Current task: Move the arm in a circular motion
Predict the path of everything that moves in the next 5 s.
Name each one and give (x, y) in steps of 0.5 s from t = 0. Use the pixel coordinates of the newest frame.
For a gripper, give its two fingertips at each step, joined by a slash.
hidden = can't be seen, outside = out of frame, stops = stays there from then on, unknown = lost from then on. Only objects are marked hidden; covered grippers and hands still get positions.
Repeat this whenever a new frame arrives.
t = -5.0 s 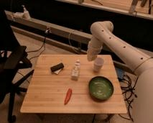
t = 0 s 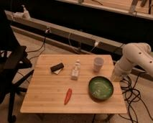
robot gripper: (112, 79)/(114, 81) (107, 75)/(110, 76) (103, 70)/(106, 72) (99, 65)/(101, 67) (95, 60)/(97, 62) (92, 57)/(94, 60) (91, 57)/(94, 63) (88, 60)/(91, 65) (83, 65)/(86, 69) (80, 78)/(82, 80) (87, 89)/(89, 91)

